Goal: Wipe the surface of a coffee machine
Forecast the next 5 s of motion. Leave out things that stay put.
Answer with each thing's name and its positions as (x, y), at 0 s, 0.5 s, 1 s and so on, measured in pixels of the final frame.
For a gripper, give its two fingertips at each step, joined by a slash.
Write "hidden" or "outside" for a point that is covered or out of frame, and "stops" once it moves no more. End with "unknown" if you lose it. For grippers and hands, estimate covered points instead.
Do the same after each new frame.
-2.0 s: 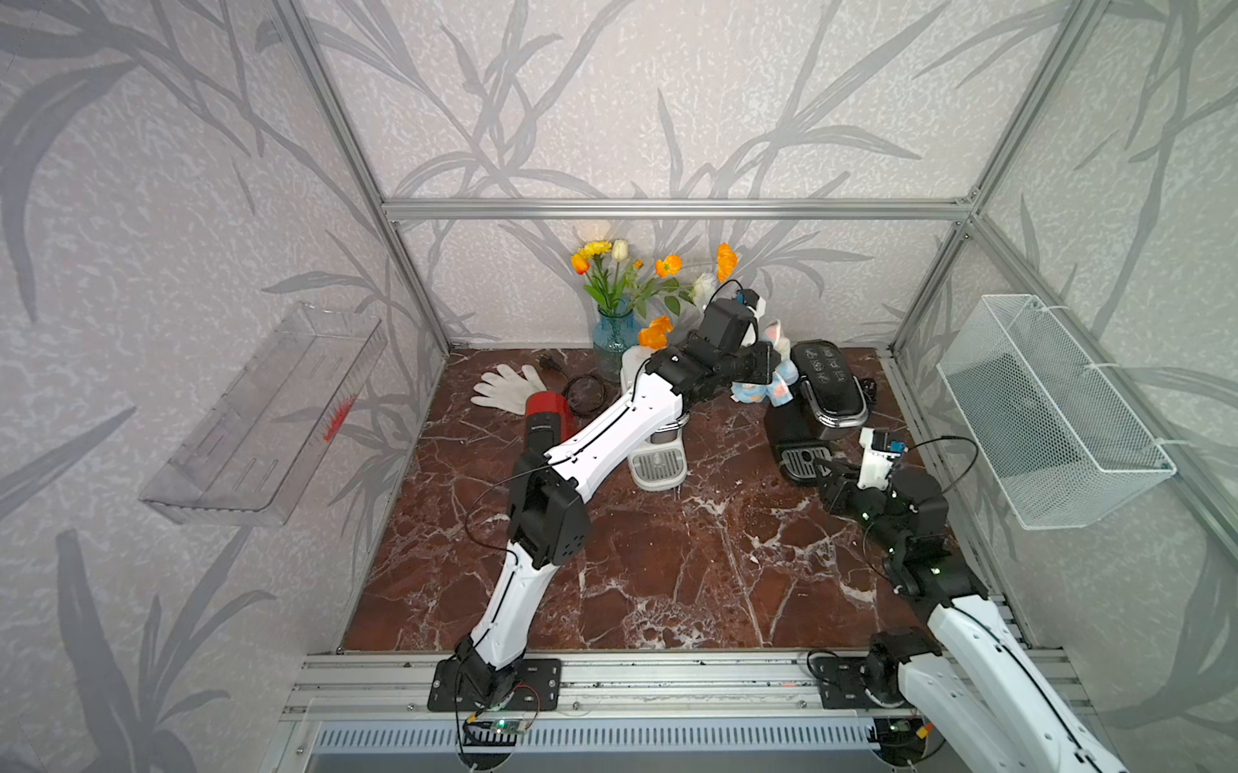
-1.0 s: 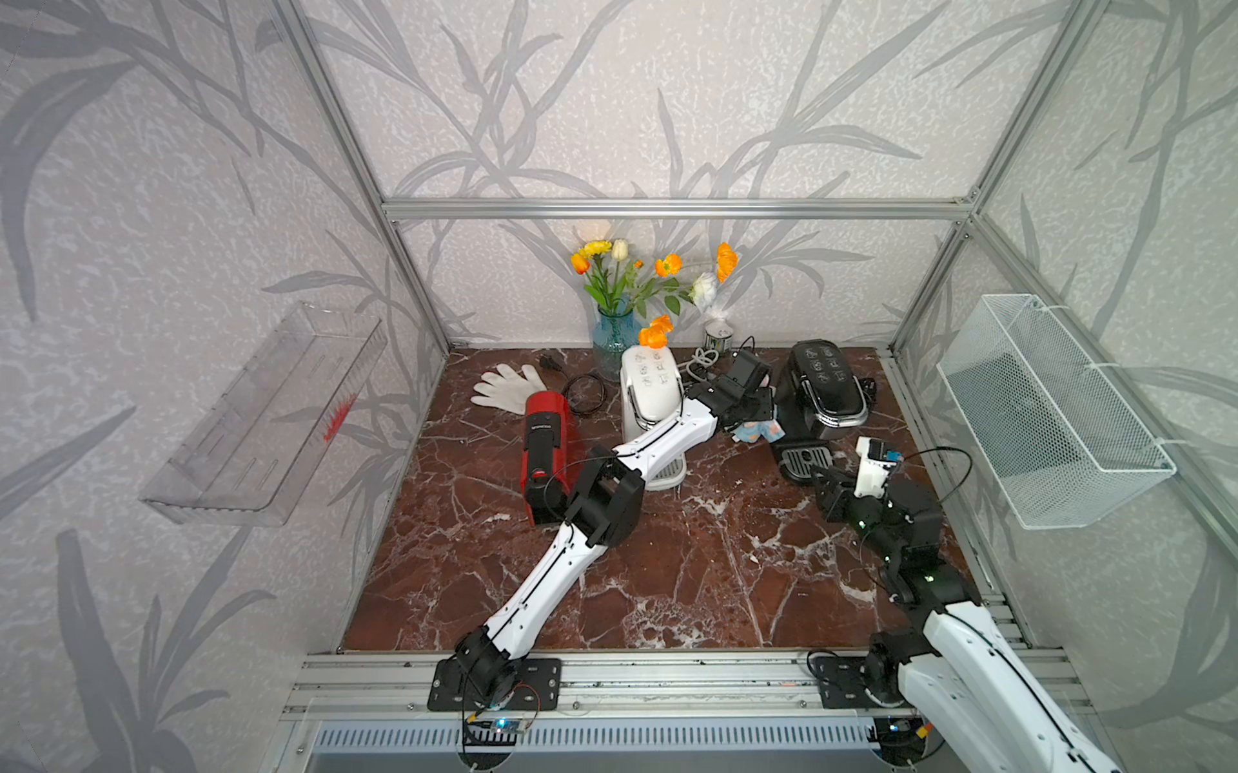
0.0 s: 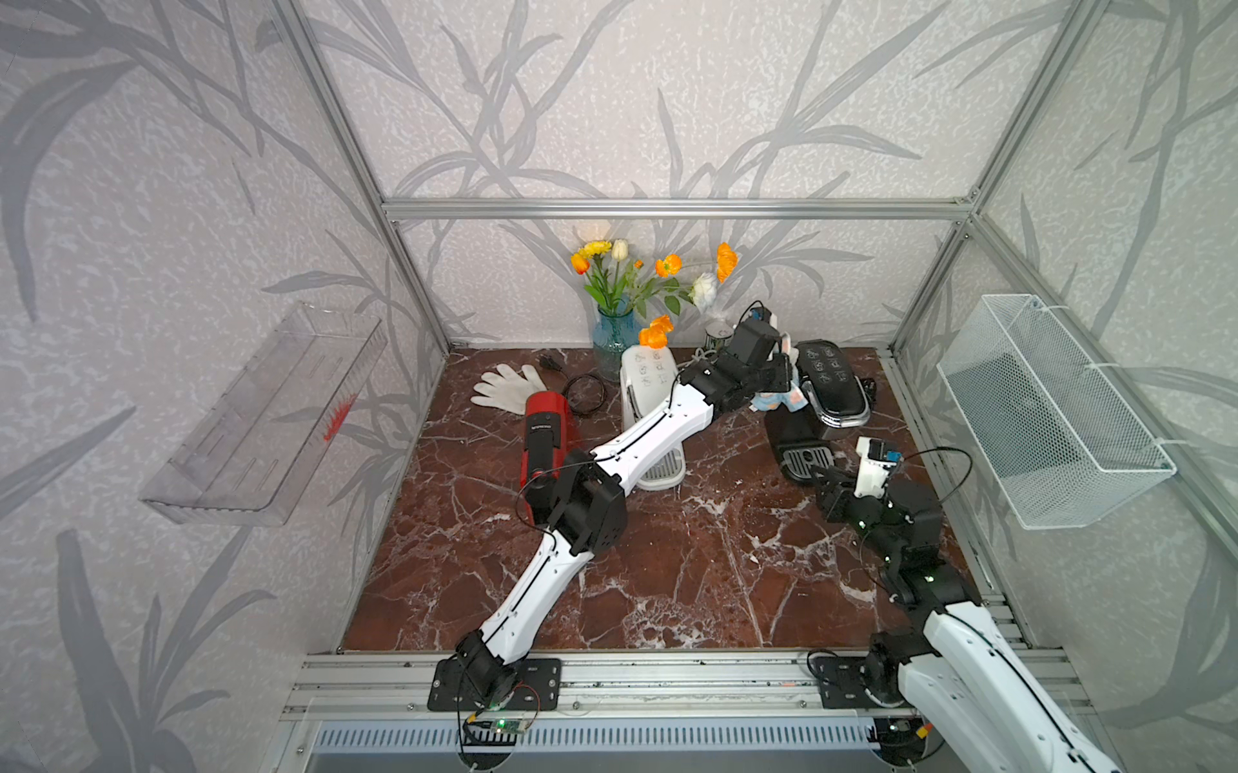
pastel blue and pink cloth: (780, 388) (780, 394) (775, 412) (771, 429) (766, 446) (781, 405) (777, 419) (762, 450) (774, 415) (781, 398) (773, 414)
left gripper: (789, 371)/(785, 385) (791, 377)/(787, 390) (786, 395)/(781, 407) (781, 413)/(774, 424) (776, 431)/(768, 441) (792, 386)/(787, 399) (789, 400)/(783, 412) (774, 435)/(766, 444) (785, 398)/(780, 410) (793, 381)/(789, 394) (785, 395)/(780, 408)

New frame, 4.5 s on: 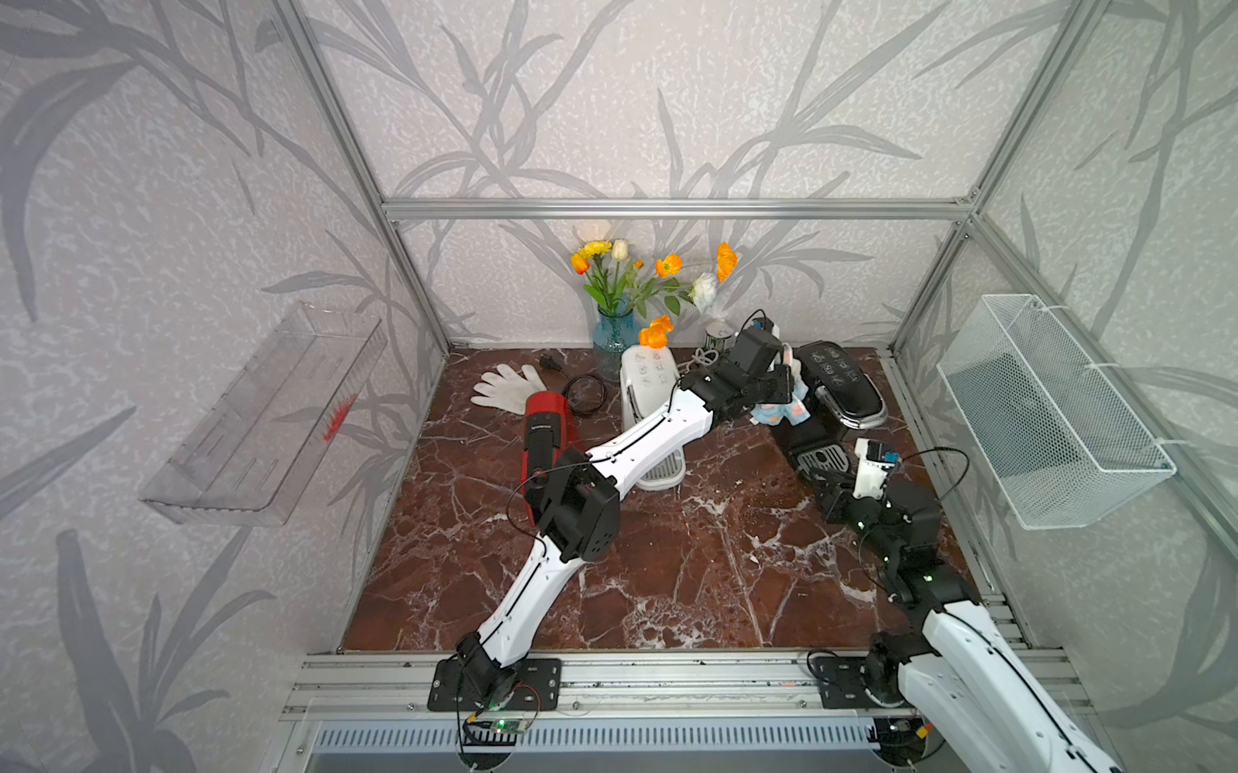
pastel blue and pink cloth: (781, 398) (773, 414) (765, 429) (766, 425) (781, 408) (793, 419) (772, 416) (754, 419) (767, 438) (778, 460) (787, 475)
left gripper: (793, 381)/(789, 394) (785, 395)/(780, 408) (777, 409)/(771, 422) (777, 406)/(772, 419) (790, 392)/(785, 405) (801, 402)/(795, 414) (779, 400)/(773, 411) (761, 402)/(755, 414) (774, 421)/(768, 432) (785, 444)/(778, 454) (793, 459)/(785, 469)
right gripper: (811, 479)/(828, 470) (822, 467)/(838, 456) (834, 454)/(849, 443) (849, 434)/(863, 422) (860, 413)/(873, 402) (857, 408)/(869, 396) (849, 412)/(860, 400) (860, 413)/(872, 402) (868, 410)/(879, 400) (851, 421)/(863, 410) (842, 427)/(854, 416)

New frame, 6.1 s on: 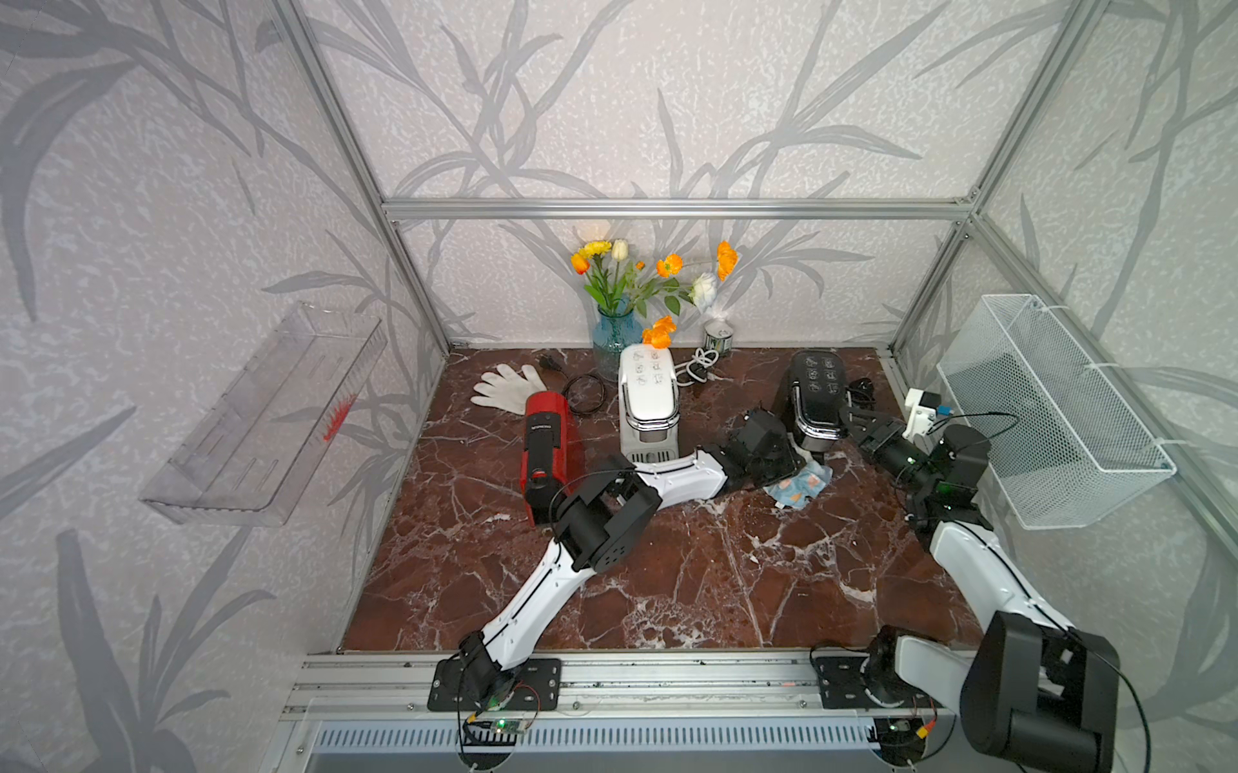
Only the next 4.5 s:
pastel blue and pink cloth: (797, 481) (775, 482) (753, 484) (731, 485) (715, 504) (706, 504) (700, 500) stops
left gripper: (803, 464)/(795, 473) (783, 466)/(774, 475) (763, 468)/(754, 477) (743, 470)/(733, 479) (733, 492)/(723, 502) (682, 465)/(672, 474) (621, 425)/(610, 433) (576, 429)/(565, 434) (534, 444)/(525, 445) (509, 452)/(501, 452)
right gripper: (845, 429)/(857, 417) (845, 429)/(857, 417) (845, 429)/(857, 417) (845, 429)/(857, 417) (844, 435)/(855, 424) (852, 448)/(863, 438) (863, 463)/(872, 453) (852, 468)/(863, 461) (836, 472)/(848, 466) (826, 473)/(839, 470)

